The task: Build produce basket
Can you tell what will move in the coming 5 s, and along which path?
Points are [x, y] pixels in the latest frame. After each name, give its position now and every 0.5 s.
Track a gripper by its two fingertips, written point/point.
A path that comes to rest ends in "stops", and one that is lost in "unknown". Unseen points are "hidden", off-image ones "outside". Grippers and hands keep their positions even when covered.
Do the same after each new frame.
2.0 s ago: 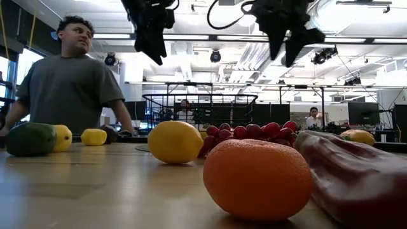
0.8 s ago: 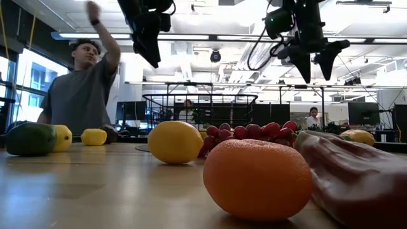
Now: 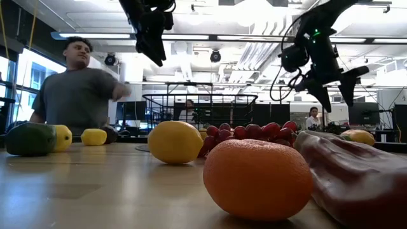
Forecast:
yellow-orange mango: [357, 138] [357, 138] [357, 138] [360, 139] [362, 139] [350, 128] [304, 84] [259, 65] [237, 78] [230, 97] [228, 106]
robot's left gripper: [161, 66]/[164, 61] [162, 66]/[165, 61] [162, 66]/[165, 61] [161, 66]/[165, 62] [161, 66]/[165, 61] [162, 66]/[165, 61] [157, 68]/[162, 65] [152, 70]/[158, 67] stops
robot's right gripper: [330, 113]/[350, 109] [335, 128]/[356, 124] [337, 135]/[359, 131] [345, 142]/[368, 137] [350, 140]/[364, 137] [338, 125]/[350, 123] [295, 80]/[305, 82] [251, 54]/[259, 60] [230, 72]/[239, 76] [221, 91]/[230, 95] [221, 98]/[231, 102]

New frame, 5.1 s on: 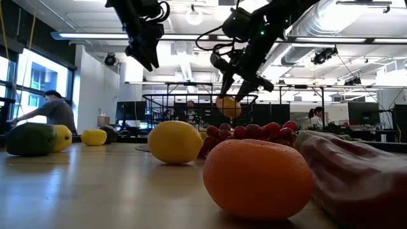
yellow-orange mango: [228, 106] [231, 121] [224, 132] stops
yellow pear: [57, 138] [57, 138] [57, 138] [57, 138] [57, 138] [57, 138] [57, 138] [57, 138] [57, 138] [63, 134] [75, 127]
robot's left gripper: [151, 70]/[157, 68] [151, 70]/[157, 68] [137, 63]/[142, 59] [123, 53]/[127, 44] [111, 57]/[99, 48] [88, 79]/[65, 71] [78, 101]/[50, 93] [72, 119]/[44, 112] [66, 129]/[35, 122] [66, 140]/[37, 136] [64, 137]/[46, 134]
robot's right gripper: [221, 98]/[232, 103] [220, 93]/[234, 98] [220, 80]/[234, 86] [218, 65]/[231, 70] [224, 56]/[235, 62] stops

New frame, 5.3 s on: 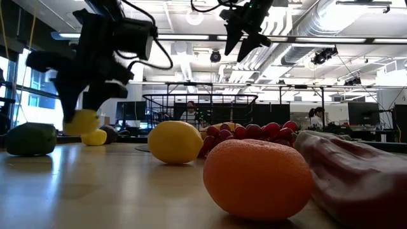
yellow pear: [81, 123] [133, 87] [182, 53] [189, 79] [196, 105] [199, 137] stops
robot's left gripper: [85, 125]/[71, 123] [143, 92]/[141, 90] [182, 59]/[184, 54] [193, 79]/[197, 77] [193, 107]/[198, 105] [190, 107]/[197, 106] [190, 92]/[195, 90] [172, 63]/[177, 58] [149, 40]/[152, 31] [123, 38]/[127, 26] [113, 41]/[115, 29]
robot's right gripper: [226, 56]/[237, 61] [223, 54]/[234, 60] [220, 52]/[232, 58] [224, 53]/[237, 58] [225, 54]/[238, 59] [224, 52]/[238, 57] [213, 36]/[227, 48] [213, 20]/[227, 37] [214, 14]/[228, 34] [192, 13]/[206, 35] [182, 53]/[192, 68]

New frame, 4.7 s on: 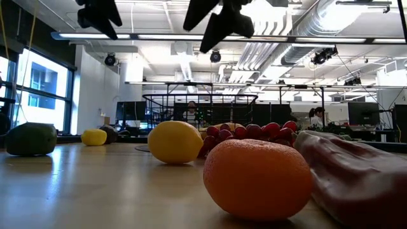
yellow lemon: [175, 142] [175, 142] [175, 142] [170, 142] [168, 142] [153, 122] [162, 78] [179, 59] [188, 85] [195, 107] [190, 112]
robot's left gripper: [117, 39]/[121, 27] [113, 41]/[116, 29] [111, 42]/[113, 31] [112, 42]/[113, 31] [113, 41]/[112, 32] [115, 41]/[109, 33] [107, 45]/[98, 39] [107, 45]/[98, 39] [105, 45]/[98, 39] stops
robot's right gripper: [188, 31]/[202, 51] [173, 64]/[184, 77] [166, 111]/[181, 118] [164, 137]/[183, 142] [168, 147]/[185, 153] [147, 120]/[166, 129] [158, 80]/[173, 85] [178, 62]/[188, 65] [190, 85]/[196, 87] [196, 108]/[201, 111] [193, 107]/[199, 110]

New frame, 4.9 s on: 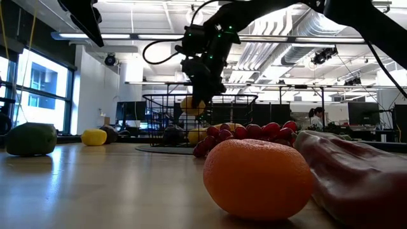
yellow lemon: [193, 106] [179, 135] stops
green avocado: [31, 139] [31, 139] [31, 139] [31, 139] [31, 139] [31, 139] [32, 139] [34, 139] [51, 137] [103, 111] [150, 85]
robot's left gripper: [103, 46]/[99, 39] [100, 45]/[95, 35] [94, 53]/[86, 42] [79, 60]/[50, 47] [66, 90]/[27, 80] [59, 120]/[14, 115] [54, 142]/[7, 140] [46, 146]/[20, 146] [60, 145]/[38, 145] [114, 119]/[103, 116] [162, 82]/[158, 79]
robot's right gripper: [193, 107]/[199, 110] [191, 106]/[199, 110] [187, 83]/[196, 89] [189, 70]/[201, 76] [194, 72]/[206, 78] [194, 72]/[206, 78] [195, 72]/[206, 78] [200, 66]/[211, 72] [210, 43]/[220, 50] [226, 32]/[234, 38] [233, 29]/[241, 34]

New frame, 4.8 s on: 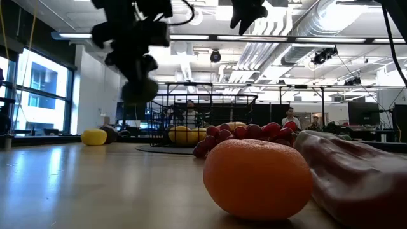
green avocado: [139, 92] [166, 76] [188, 69] [194, 95] [192, 116] [191, 129] stops
robot's left gripper: [146, 96]/[140, 93] [181, 70]/[181, 67] [190, 68]/[195, 65] [194, 98]/[200, 96] [192, 111]/[198, 110] [189, 111]/[199, 111] [187, 95]/[196, 93] [171, 60]/[178, 54] [158, 51]/[164, 43] [145, 50]/[148, 44] [125, 56]/[125, 56]
robot's right gripper: [233, 29]/[240, 35] [234, 30]/[242, 35] [233, 30]/[244, 35] [238, 33]/[250, 37] [238, 33]/[250, 37] [237, 29]/[249, 35] [234, 22]/[246, 30] [232, 2]/[242, 17] outside/[245, 5] outside outside

